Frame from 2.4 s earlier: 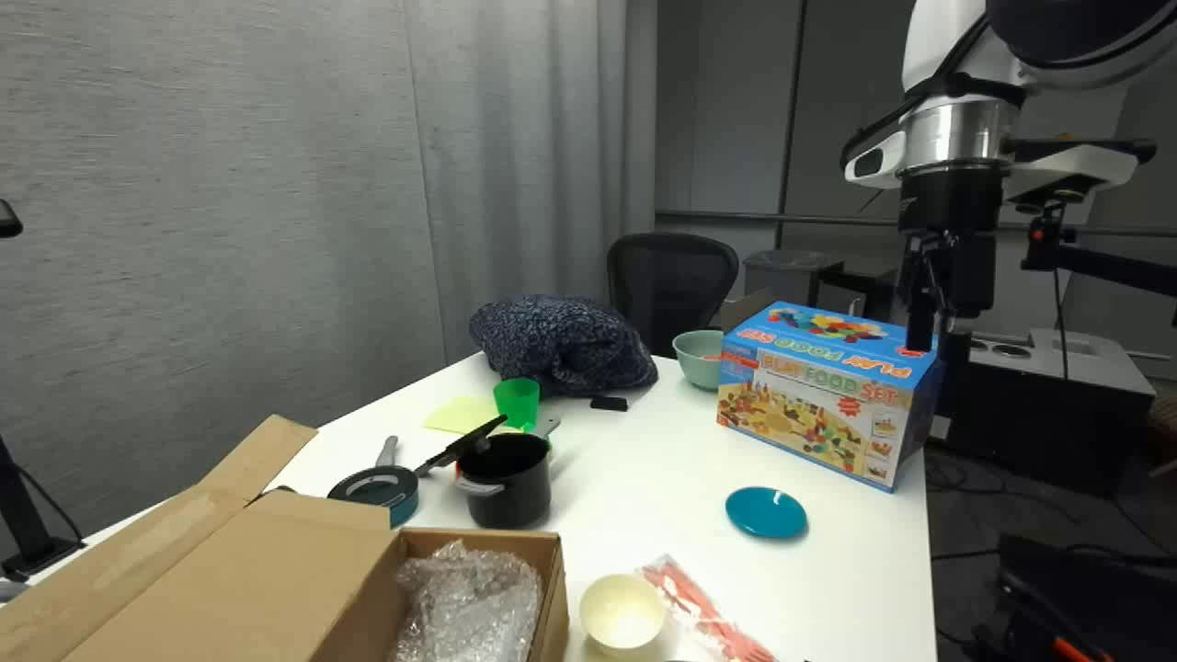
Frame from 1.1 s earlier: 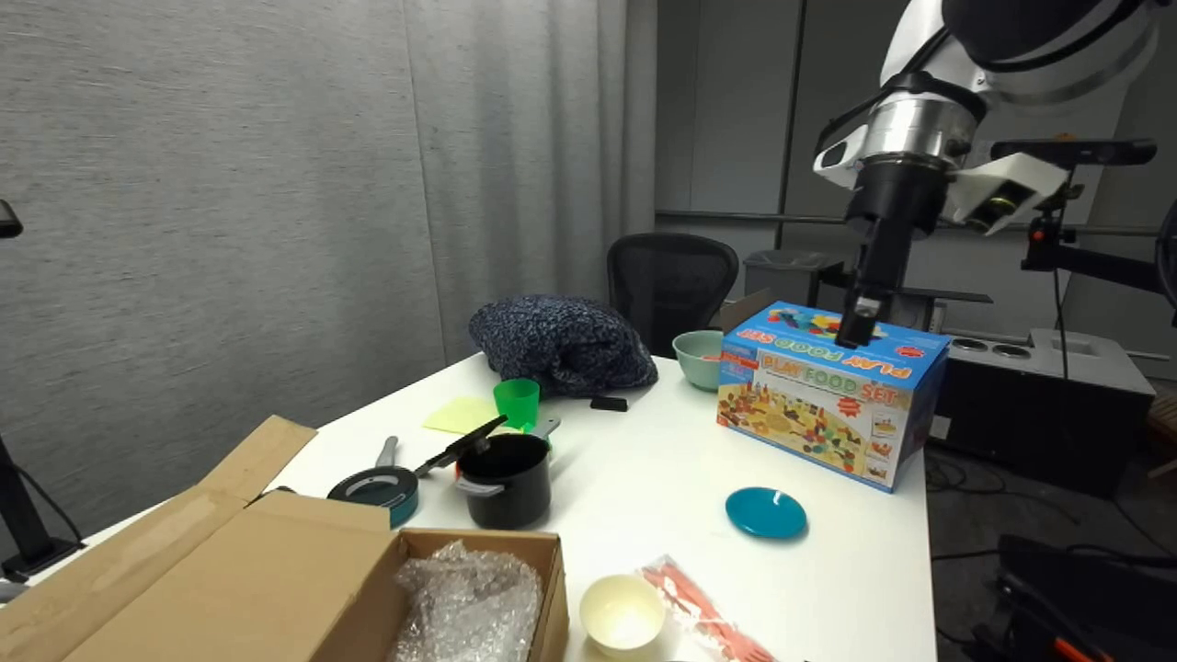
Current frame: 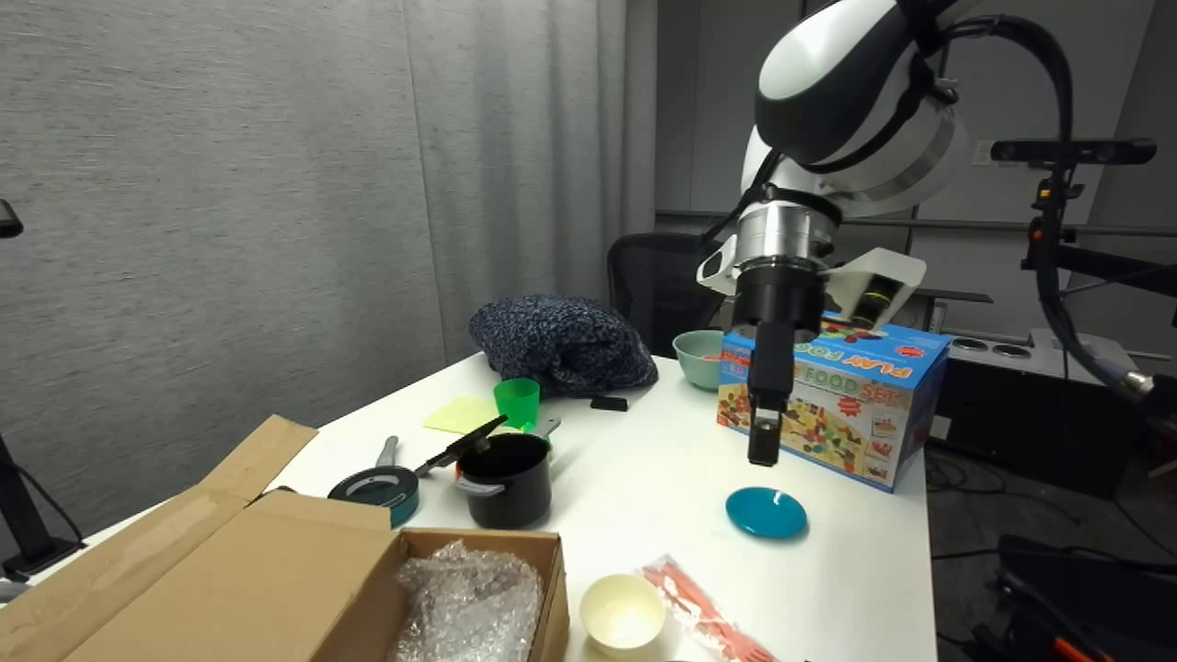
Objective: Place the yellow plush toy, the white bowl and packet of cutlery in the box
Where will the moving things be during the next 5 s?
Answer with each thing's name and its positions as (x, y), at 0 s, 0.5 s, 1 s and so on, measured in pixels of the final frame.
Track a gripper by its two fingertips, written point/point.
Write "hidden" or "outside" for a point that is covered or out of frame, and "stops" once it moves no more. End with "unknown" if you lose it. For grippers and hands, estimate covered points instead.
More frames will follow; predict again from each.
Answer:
yellow plush toy: hidden hidden hidden hidden hidden hidden hidden (652, 653) (695, 574) (581, 497) (492, 510)
gripper: (765, 465)/(766, 463) (752, 472)/(748, 475) (745, 585)/(744, 605) outside outside outside outside outside (730, 540)/(733, 542) (611, 443)/(612, 445) (521, 480)/(521, 482)

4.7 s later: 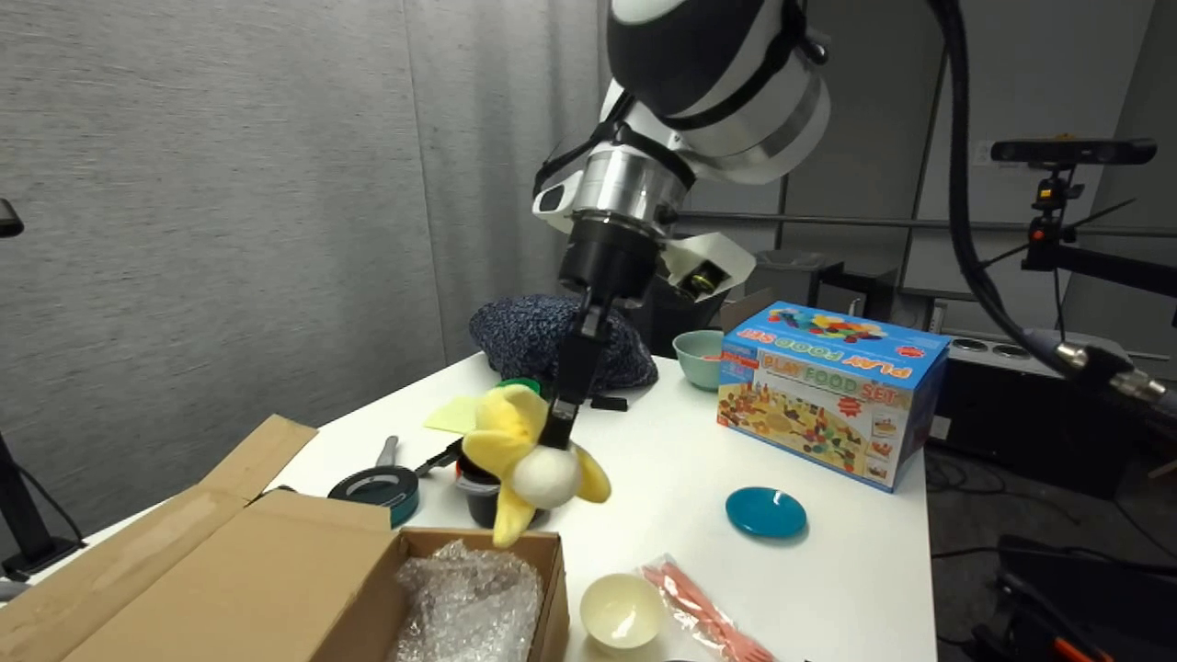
yellow plush toy: (528, 462) (461, 553) (397, 653) stops
gripper: (558, 444)/(557, 445) (495, 528)/(494, 530) (491, 557)/(480, 580) (580, 508)/(573, 538) (678, 474)/(673, 498) (717, 447)/(703, 464) (712, 482)/(685, 495) (693, 534)/(660, 552) (654, 566)/(617, 591) (632, 592)/(609, 611) (610, 596)/(608, 597)

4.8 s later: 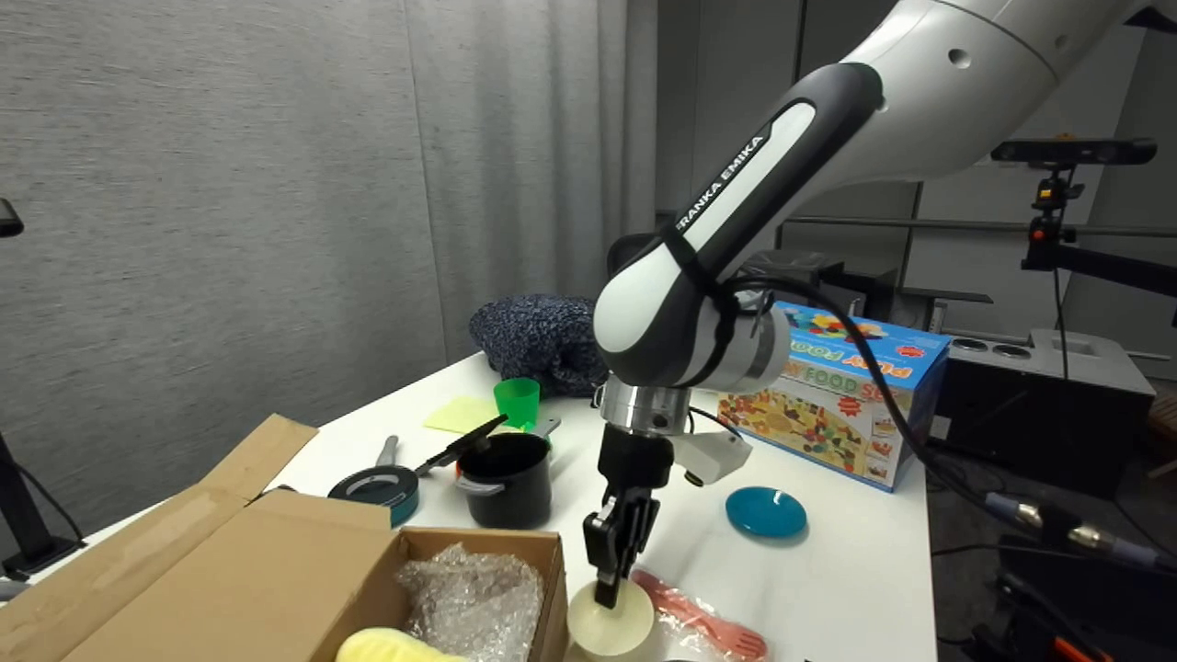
yellow plush toy: (397, 653) (394, 651) (394, 651) (394, 651) (394, 651) (413, 645) (423, 642) stops
white bowl: (611, 620) (590, 595) (584, 524) (499, 474) (461, 587) (480, 596) (493, 592) stops
brown cardboard box: (313, 585) (287, 587) (287, 587) (287, 587) (287, 587) (306, 578) (316, 574) stops
gripper: (617, 597)/(607, 605) (610, 588)/(608, 590) (609, 529)/(609, 530) (514, 463)/(513, 464) (474, 524)/(469, 527) (507, 537)/(481, 555) (557, 492)/(530, 505) (655, 474)/(644, 488) (707, 530)/(694, 560) (701, 560)/(677, 604) (717, 585)/(685, 642)

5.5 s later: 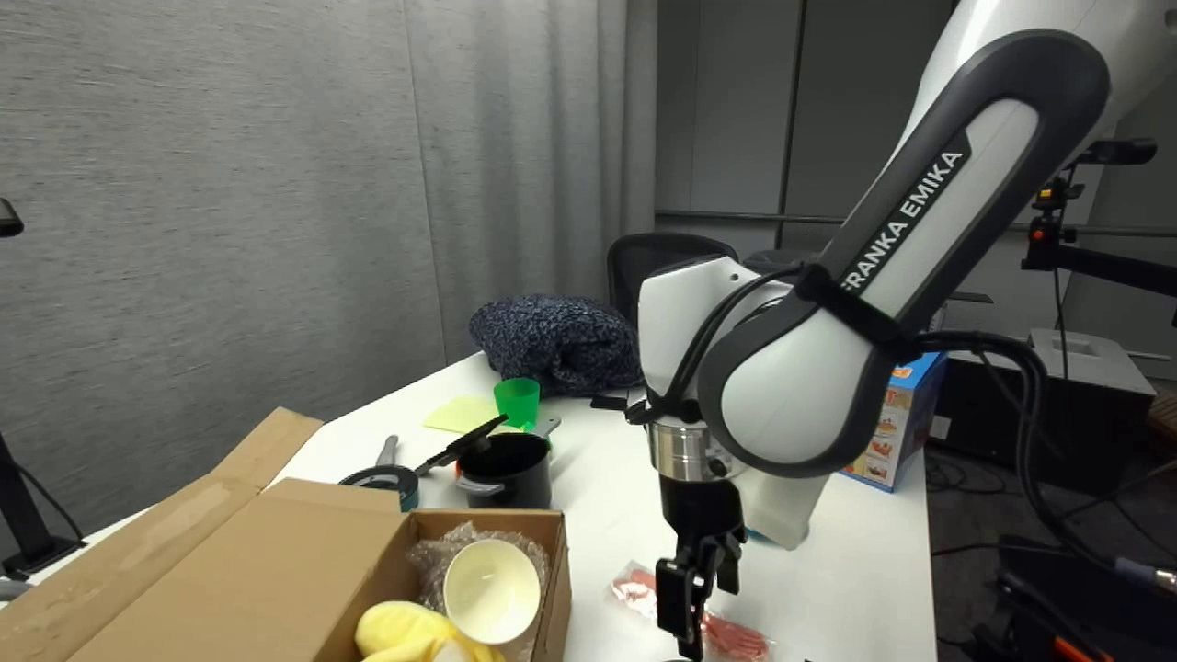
packet of pink cutlery: (690, 614) (693, 610) (696, 603) (700, 597) (706, 592) (663, 516) (600, 474) (526, 448) (484, 537) (465, 600) (465, 600)
gripper: (727, 591)/(693, 653) (743, 574)/(708, 628) (739, 566)/(702, 613) (728, 581)/(703, 611) (715, 598)/(710, 604) (680, 542)/(677, 546) (619, 432)/(616, 433) (544, 446)/(540, 446) (486, 524)/(479, 529) (545, 538)/(523, 560) (649, 453)/(630, 469)

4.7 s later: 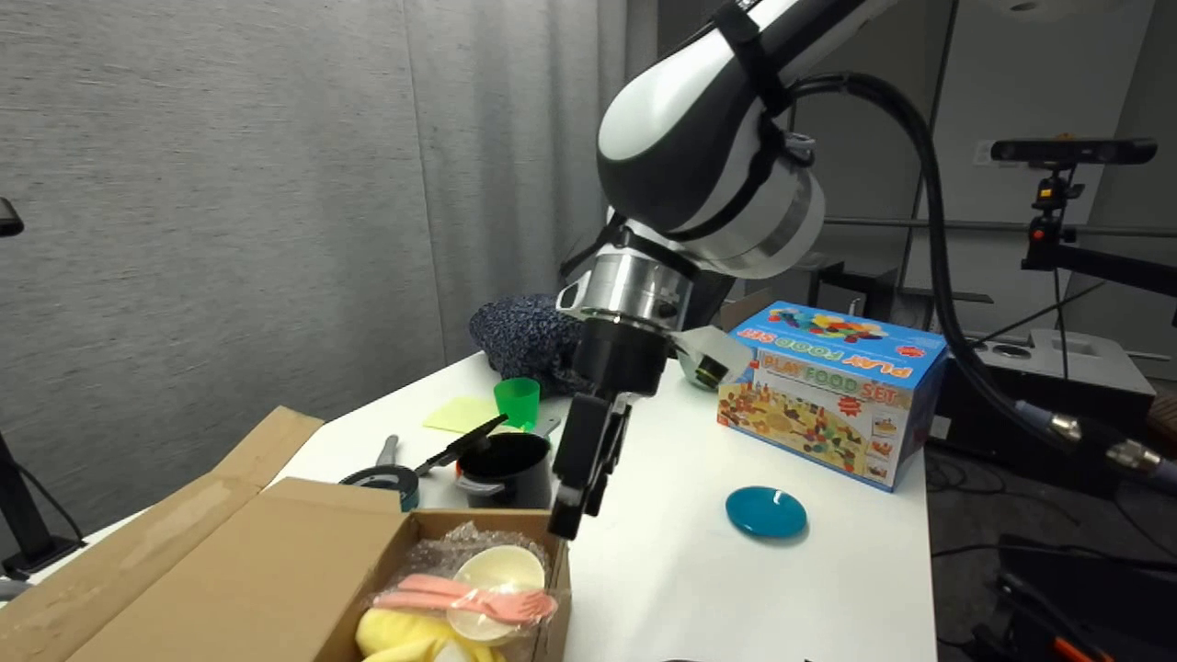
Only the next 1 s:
gripper: (584, 517)/(562, 539) (684, 437)/(667, 451) (736, 409)/(716, 419)

